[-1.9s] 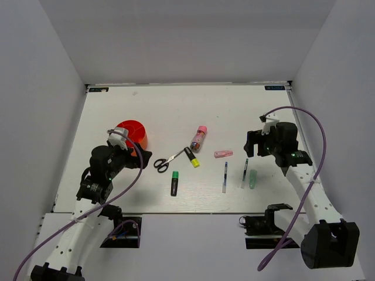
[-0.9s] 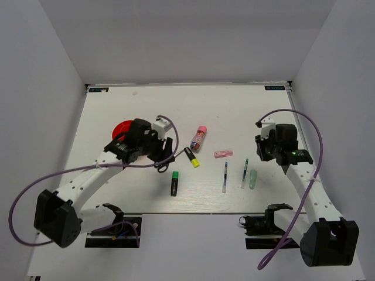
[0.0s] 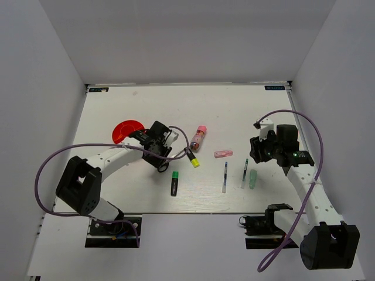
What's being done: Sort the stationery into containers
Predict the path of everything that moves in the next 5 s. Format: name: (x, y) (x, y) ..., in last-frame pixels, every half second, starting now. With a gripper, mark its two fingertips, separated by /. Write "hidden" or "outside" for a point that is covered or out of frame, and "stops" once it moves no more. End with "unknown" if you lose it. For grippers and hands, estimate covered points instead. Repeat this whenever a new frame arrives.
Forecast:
black-handled scissors: (168, 161) (168, 161) (168, 161) (168, 161) (167, 161) (165, 158) (154, 138) hidden hidden (121, 128) (122, 129)
robot's left gripper: (153, 163)/(159, 167) (152, 161)/(156, 163) (154, 161)/(157, 162) (154, 162)/(157, 163) (155, 162)/(155, 162) (153, 161)/(153, 161) (142, 136)/(142, 136) (119, 125)/(119, 125) stops

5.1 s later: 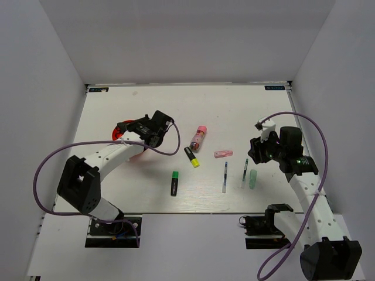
black-handled scissors: (122, 129) (124, 129) (128, 130) (132, 132) (137, 131) (137, 133) (138, 135) (141, 136) stops
robot's left gripper: (119, 125)/(119, 125) (122, 124)/(122, 124) (128, 121)/(128, 121) (134, 120)/(134, 123) (142, 110)/(138, 124) (143, 108)/(139, 122) (144, 109)/(140, 124) (151, 104)/(149, 117) (180, 104)/(182, 109) (154, 80)/(168, 87) (145, 57)/(172, 58)
robot's right gripper: (248, 153)/(257, 148) (249, 152)/(257, 147) (249, 152)/(258, 147) (249, 152)/(258, 147) (248, 152)/(257, 147) (248, 152)/(257, 147) (248, 152)/(257, 147) (248, 152)/(257, 147) (249, 151)/(255, 148) (245, 154)/(259, 146) (241, 158)/(255, 150)

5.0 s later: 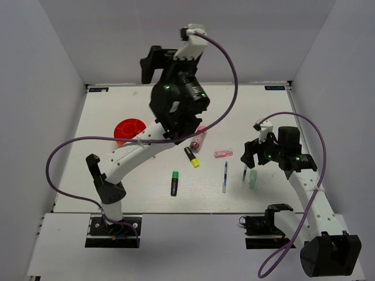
green-capped black highlighter: (175, 183) (175, 183) (175, 183) (175, 183) (175, 183) (175, 183) (170, 180) (134, 144) (119, 126) (114, 124) (115, 127)
robot's left gripper: (141, 59)/(169, 59) (167, 79)/(188, 91) (157, 176)/(172, 183) (165, 178)/(181, 180) (166, 175)/(180, 177) (172, 176)/(179, 177) (168, 175)/(173, 176) (132, 128)/(137, 127) (108, 118)/(113, 116) (109, 118)/(113, 117) (111, 120)/(115, 120)
robot's right gripper: (241, 158)/(255, 150) (247, 154)/(248, 154) (244, 155)/(246, 154) (243, 156)/(247, 154) (243, 156)/(248, 154) (244, 156)/(248, 154) (242, 157)/(250, 153) (246, 154)/(246, 154) stops

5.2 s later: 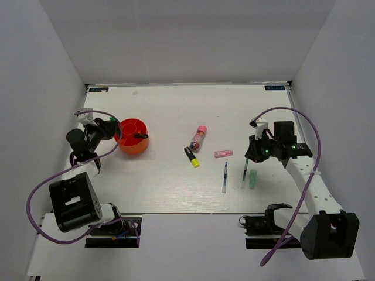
green-capped black highlighter: (116, 128) (118, 133) (120, 136) (120, 136) (119, 136) (119, 136) (119, 136) (119, 136) (119, 136) (119, 136) hidden
yellow-capped black highlighter: (192, 157) (192, 157) (192, 157) (192, 157) (192, 157) (192, 157) (191, 157) (190, 157) (189, 158) (171, 149) (142, 132)
robot's left gripper: (112, 121)/(117, 121) (113, 127)/(117, 127) (109, 128)/(119, 127) (144, 112)/(150, 112) (183, 156)/(190, 155) (193, 153)/(202, 151) (187, 158)/(197, 155) (184, 158)/(193, 154) (184, 157)/(189, 155) (183, 151)/(188, 150) (107, 128)/(113, 126)
robot's right gripper: (245, 155)/(246, 155) (242, 157)/(249, 153) (242, 157)/(249, 153) (240, 158)/(248, 154) (240, 156)/(249, 153) (242, 155)/(252, 152) (243, 155)/(253, 151) (243, 155)/(253, 151) (243, 155)/(253, 151) (245, 154)/(249, 152) (245, 154)/(246, 153)

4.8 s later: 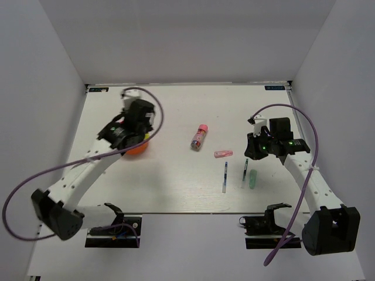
yellow-capped black highlighter: (142, 132) hidden hidden hidden hidden hidden hidden hidden (118, 135) stops
robot's left gripper: (139, 124)/(145, 123) (95, 130)/(100, 127) (101, 131)/(106, 127) (107, 129)/(112, 126) (109, 130)/(114, 127) (109, 132)/(117, 127) (114, 129)/(114, 129) (138, 160)/(138, 160) (131, 169)/(146, 171) (129, 168)/(144, 170) (127, 167)/(143, 169)
robot's right gripper: (245, 154)/(246, 153) (245, 155)/(246, 154) (245, 155)/(246, 154) (245, 155)/(246, 154) (245, 155)/(246, 155) (244, 156)/(247, 154) (243, 156)/(247, 154) (233, 164)/(235, 153) (223, 152)/(220, 143) (220, 160)/(217, 151) (219, 157)/(218, 153)

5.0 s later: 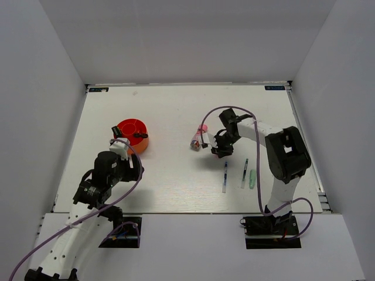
small pink correction tape: (223, 154) (222, 152) (187, 102) (147, 106) (134, 122) (125, 135) (122, 141) (123, 140) (125, 141) hidden hidden
robot's left gripper: (127, 167)/(143, 169) (120, 165)/(136, 164) (112, 162)/(128, 160) (98, 163)/(114, 157) (96, 163)/(112, 157) (95, 164)/(112, 157) (94, 164)/(111, 157) (94, 164)/(110, 157) (94, 164)/(110, 157) (93, 164)/(109, 157) (95, 163)/(106, 158)
robot's right gripper: (219, 157)/(218, 153) (218, 155)/(217, 151) (181, 102)/(183, 98) (140, 105)/(142, 102) (130, 119)/(131, 116) (118, 133)/(118, 130) (117, 139)/(116, 135) (118, 139)/(117, 135) (122, 142)/(121, 138) (128, 150)/(126, 140) (123, 137)/(123, 137)

